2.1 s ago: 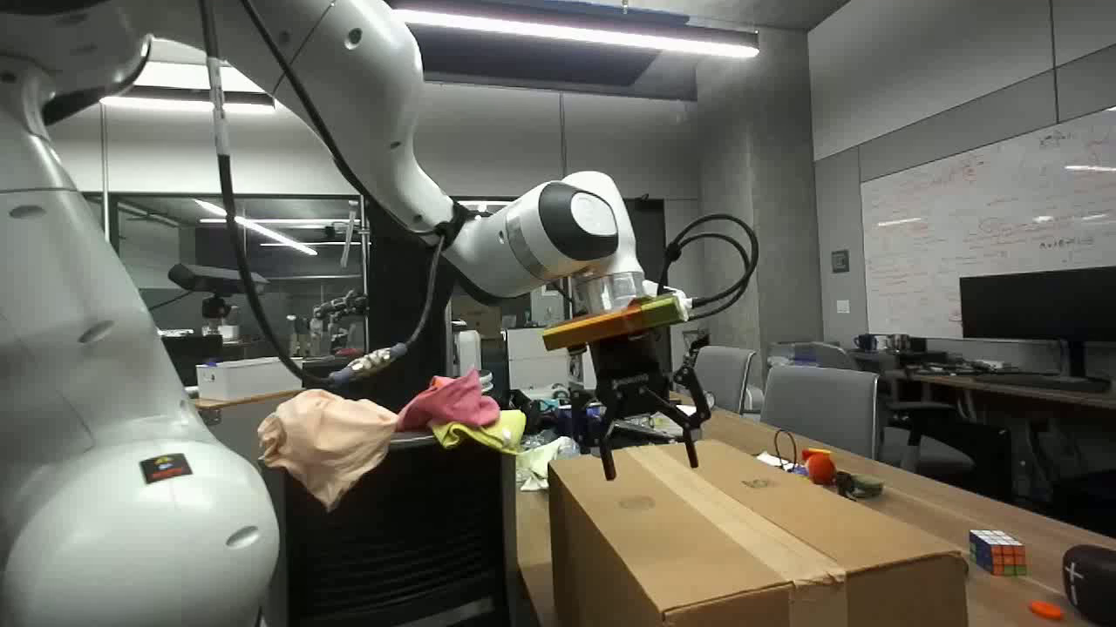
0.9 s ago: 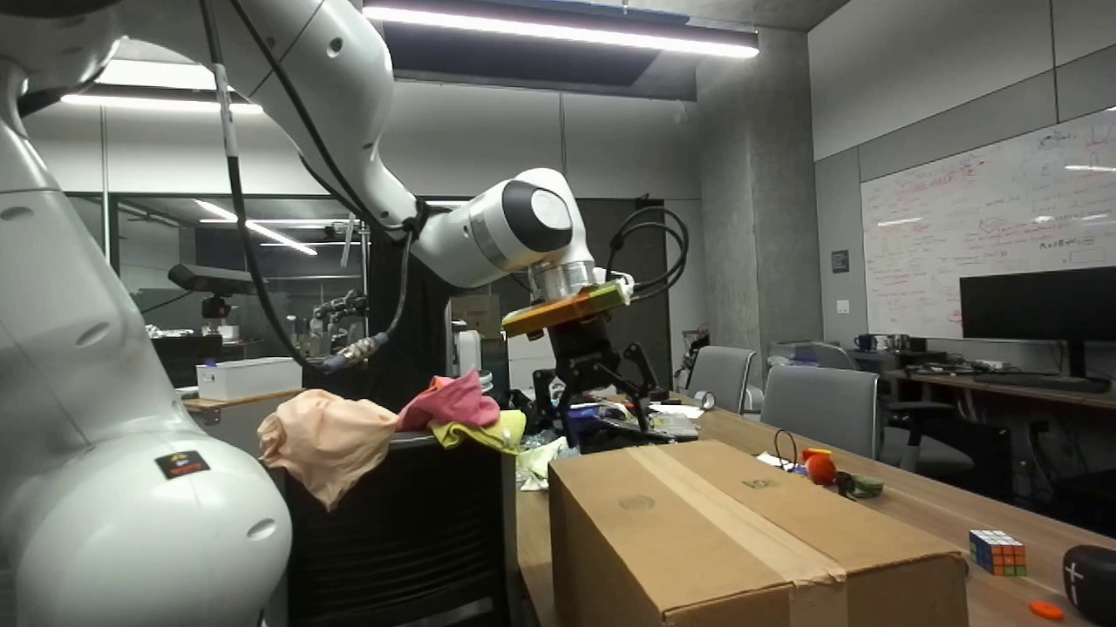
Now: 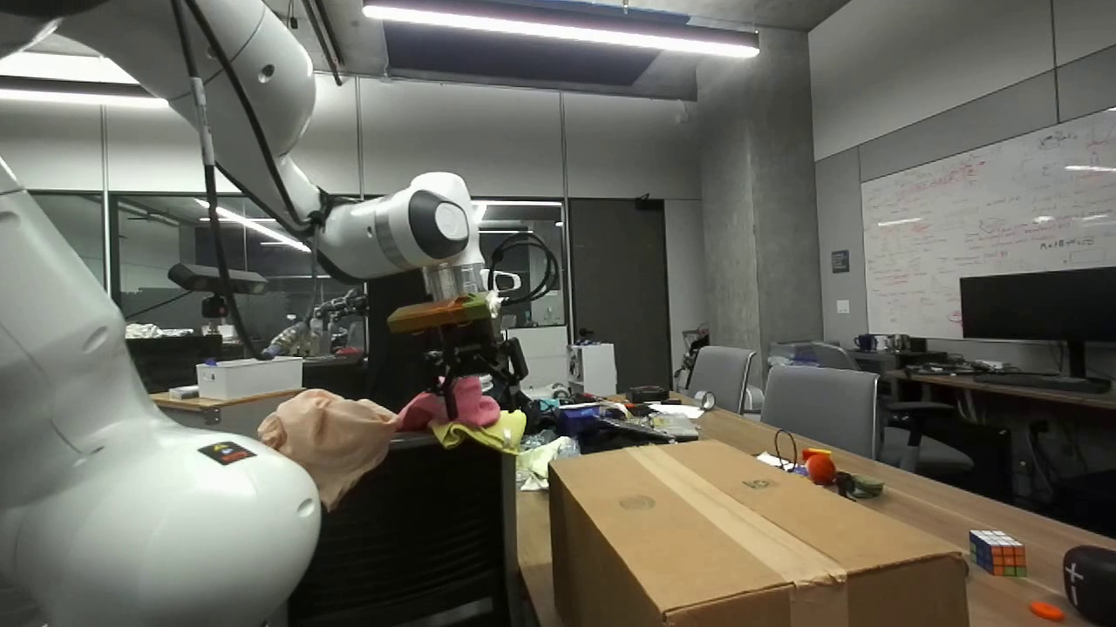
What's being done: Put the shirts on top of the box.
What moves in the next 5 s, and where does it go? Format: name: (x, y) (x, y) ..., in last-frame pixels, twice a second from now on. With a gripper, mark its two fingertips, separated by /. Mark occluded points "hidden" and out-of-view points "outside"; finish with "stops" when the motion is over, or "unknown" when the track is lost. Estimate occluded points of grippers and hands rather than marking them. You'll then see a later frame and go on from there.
peach shirt: (326, 442) (326, 442) (326, 442) (326, 442) (326, 442) (324, 443) (322, 445) (319, 446) (321, 447) (332, 441) (351, 418)
gripper: (512, 410)/(457, 418) (469, 394)/(417, 401) (450, 402)/(399, 403) (426, 409)/(375, 406) (400, 401)/(349, 393) (373, 411)/(320, 396) (355, 432)/(300, 418) (340, 439)/(286, 427) (326, 442)/(305, 438) (347, 420)/(341, 420) (371, 380)/(365, 381)

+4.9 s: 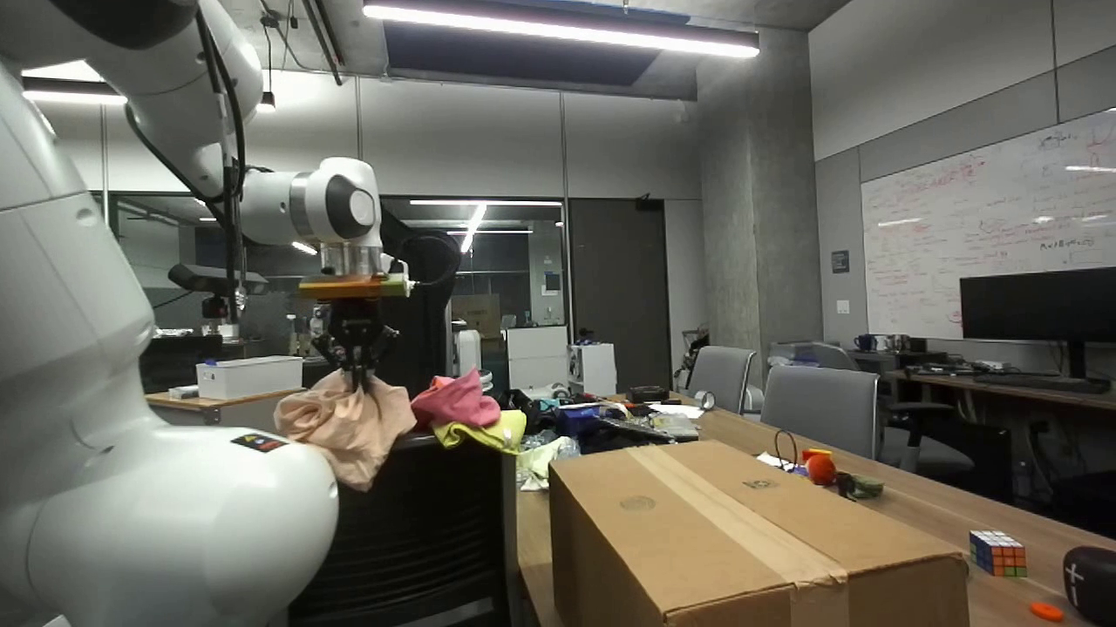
peach shirt: (345, 425) (365, 399) (391, 362) (418, 313) (460, 277) (576, 272) (658, 271) (710, 280) (745, 429) (764, 509) (764, 509)
gripper: (365, 390)/(360, 391) (388, 351)/(383, 353) (411, 298)/(406, 300) (424, 241)/(419, 243) (453, 201)/(448, 204) (562, 185)/(557, 190) (645, 173)/(641, 178) (690, 172)/(685, 177) (719, 145)/(693, 173) (701, 138)/(654, 186) (583, 221)/(540, 257)

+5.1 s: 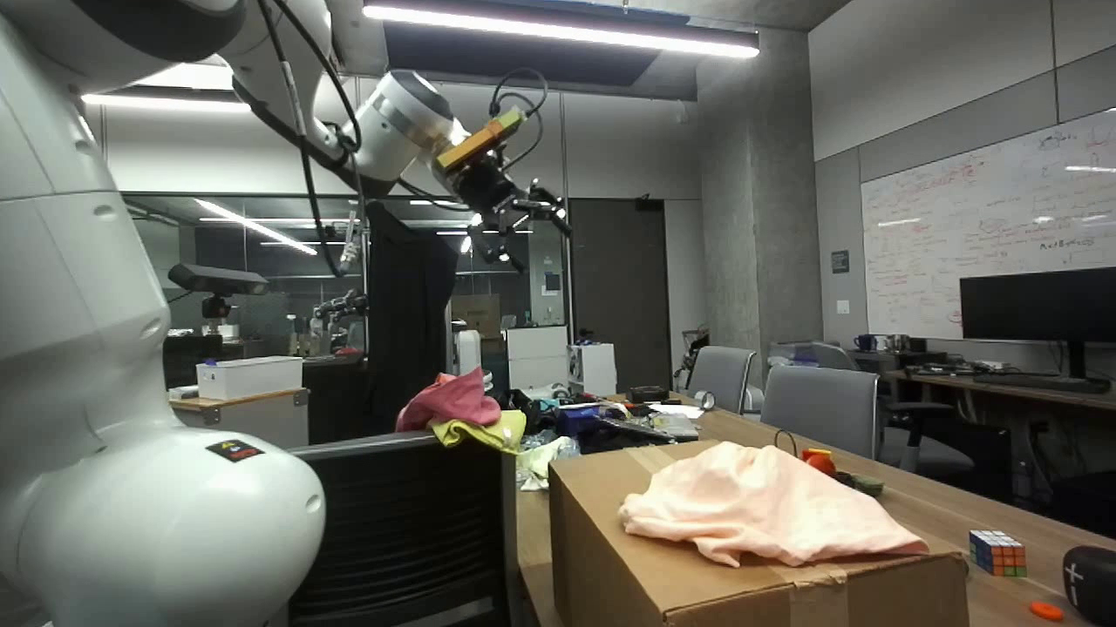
pink shirt: (448, 404) (448, 404) (448, 404) (448, 404) (448, 404) (448, 406) (447, 406) (446, 403) (440, 396) (439, 365) (465, 330)
gripper: (568, 234)/(527, 268) (509, 281)/(473, 317) (499, 307)/(460, 335) (491, 349)/(449, 363) (492, 389)/(449, 402) (481, 405)/(454, 413) (471, 408)/(465, 410) (469, 401)/(464, 404) (458, 388)/(454, 391) (447, 343)/(443, 347) (439, 293)/(435, 297)

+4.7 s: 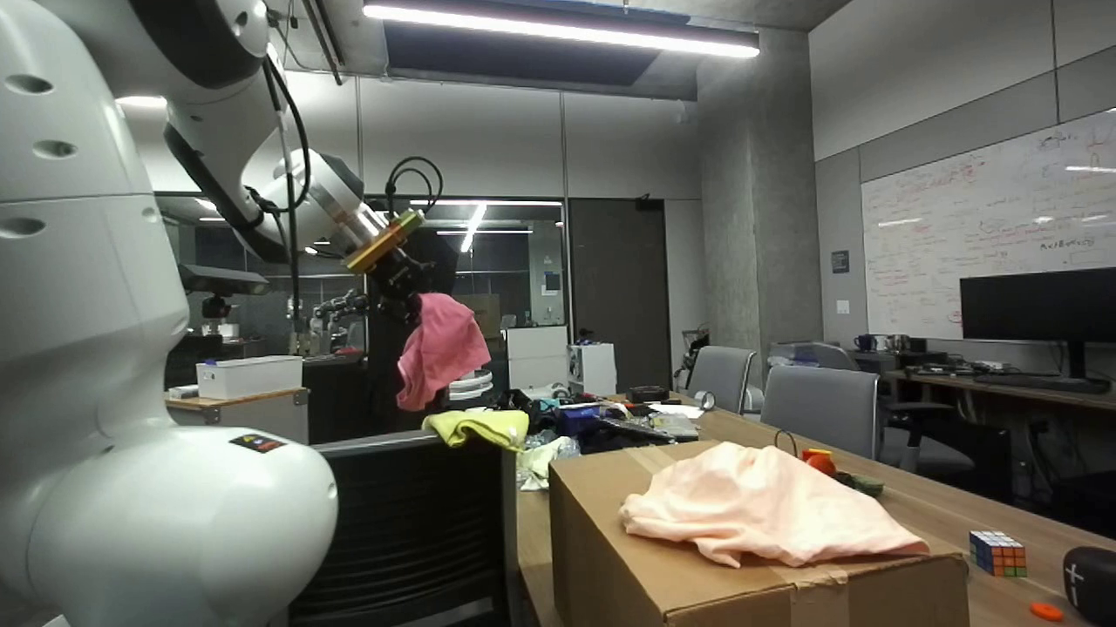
pink shirt: (439, 348) (487, 315) (535, 281) (584, 248) (643, 276) (700, 319) (732, 500) stops
gripper: (443, 318)/(439, 322) (444, 280)/(440, 284) (502, 251)/(498, 256) (586, 215)/(581, 220) (651, 205)/(645, 210) (683, 197)/(665, 214) (705, 196)/(660, 239) (635, 278)/(583, 312) (547, 331)/(498, 354) (500, 345)/(452, 364) (475, 375)/(425, 391)

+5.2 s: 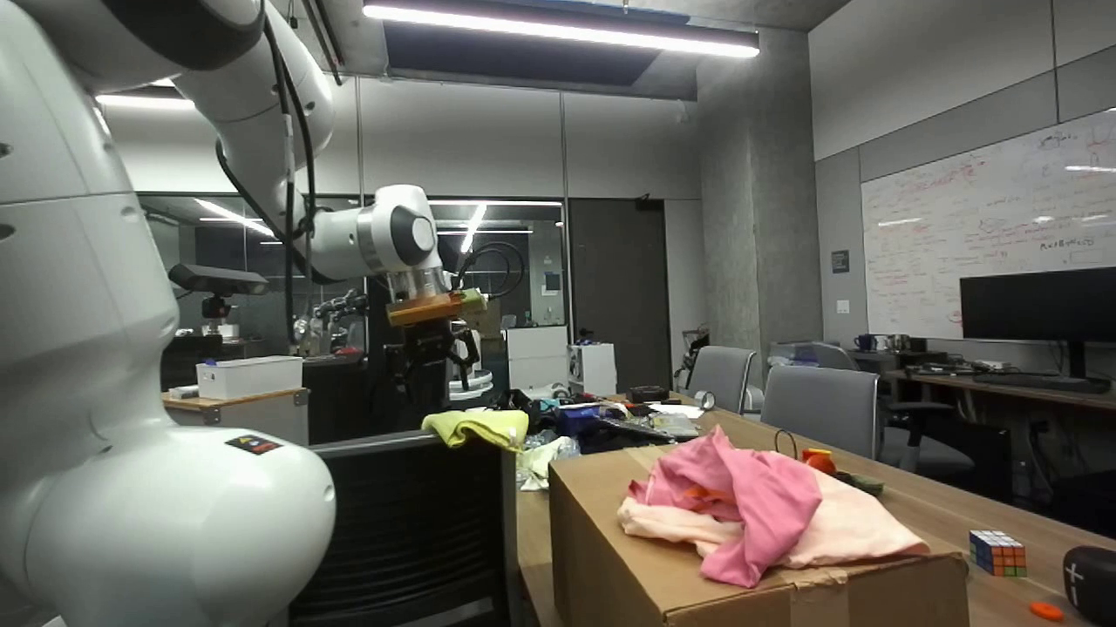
yellow shirt: (480, 428) (480, 428) (480, 428) (481, 427) (483, 425) (486, 422) (491, 414) (499, 360) (520, 324) (551, 282) (612, 227)
gripper: (465, 388)/(415, 402) (458, 392)/(410, 404) (470, 398)/(423, 408) (478, 414)/(431, 423) (483, 416)/(442, 425) (477, 418)/(463, 421) (480, 410)/(474, 412) (492, 345)/(485, 348) (514, 311)/(507, 315) (546, 270)/(539, 274) (605, 217)/(597, 222)

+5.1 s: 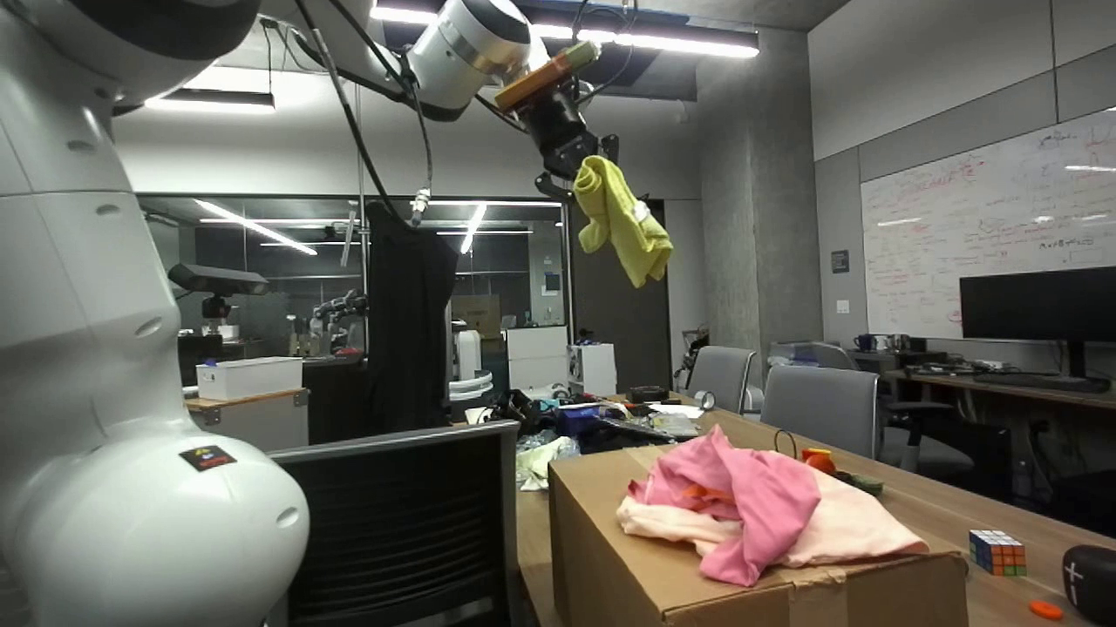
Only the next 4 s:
yellow shirt: (621, 219) (655, 202) (672, 190) (670, 249) (661, 353) (653, 456) stops
gripper: (614, 212)/(606, 217) (648, 197)/(639, 202) (665, 185)/(657, 189) (651, 182)/(644, 185) (635, 193)/(624, 196) (657, 182)/(626, 189) (674, 203)/(634, 209) (647, 286)/(597, 292) (586, 394)/(522, 401)

